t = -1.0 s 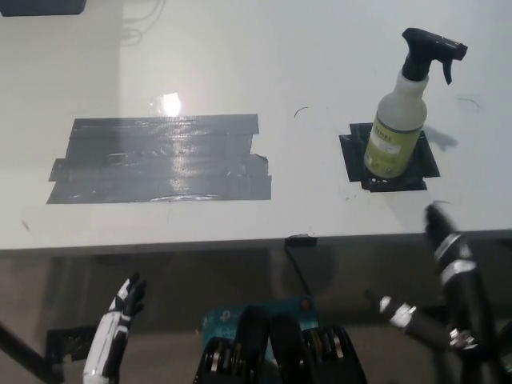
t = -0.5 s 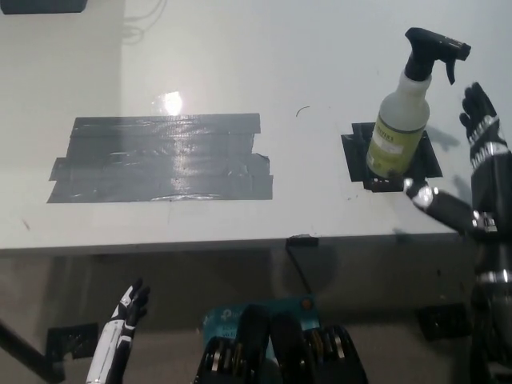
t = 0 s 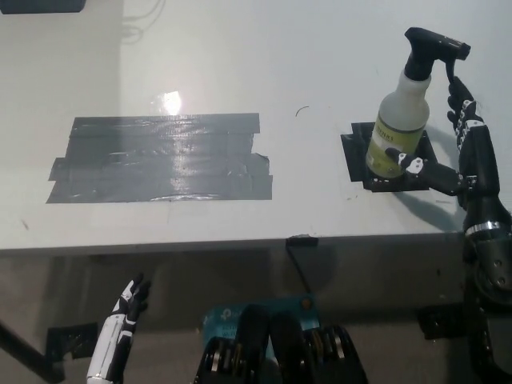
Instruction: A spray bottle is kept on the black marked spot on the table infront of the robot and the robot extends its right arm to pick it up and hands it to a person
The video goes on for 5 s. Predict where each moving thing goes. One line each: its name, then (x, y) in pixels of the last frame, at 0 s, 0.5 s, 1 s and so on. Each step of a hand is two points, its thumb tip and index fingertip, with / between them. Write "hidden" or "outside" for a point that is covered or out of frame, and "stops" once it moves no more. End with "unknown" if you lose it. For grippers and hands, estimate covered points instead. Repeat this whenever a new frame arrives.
spray bottle with green label: (408, 110) (408, 110) (408, 110) (410, 96) (423, 84) (395, 75) (305, 53) (290, 87) (290, 70) hidden hidden
left robot hand: (141, 274)/(150, 282) (141, 274)/(150, 282) (141, 272)/(150, 280) (140, 269)/(149, 277) (139, 267)/(149, 276) (140, 265)/(149, 274) (140, 258)/(149, 266) (141, 259)/(150, 268) (145, 262)/(154, 270) (146, 267)/(155, 277) (146, 273)/(154, 282)
right robot hand: (386, 151)/(455, 77) (381, 159)/(444, 94) (373, 143)/(431, 84) (369, 124)/(424, 100) (380, 107)/(440, 104) (361, 90)/(425, 72) (272, 70)/(335, 38) (260, 113)/(310, 74) (262, 100)/(314, 54) (278, 130)/(330, 52) (370, 250)/(432, 157)
human hand: outside outside outside outside outside outside outside (276, 20)/(303, 28) (277, 5)/(307, 8) outside outside

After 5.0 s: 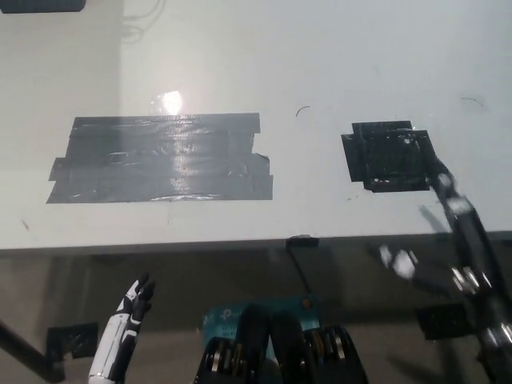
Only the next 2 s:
left robot hand: (146, 273)/(154, 282) (149, 284)/(158, 293) (148, 283)/(157, 292) (139, 285)/(148, 293) (130, 303)/(140, 312)
right robot hand: (370, 250)/(432, 157) (357, 365)/(394, 286) (347, 374)/(379, 293) (350, 373)/(382, 292) (348, 382)/(381, 300)

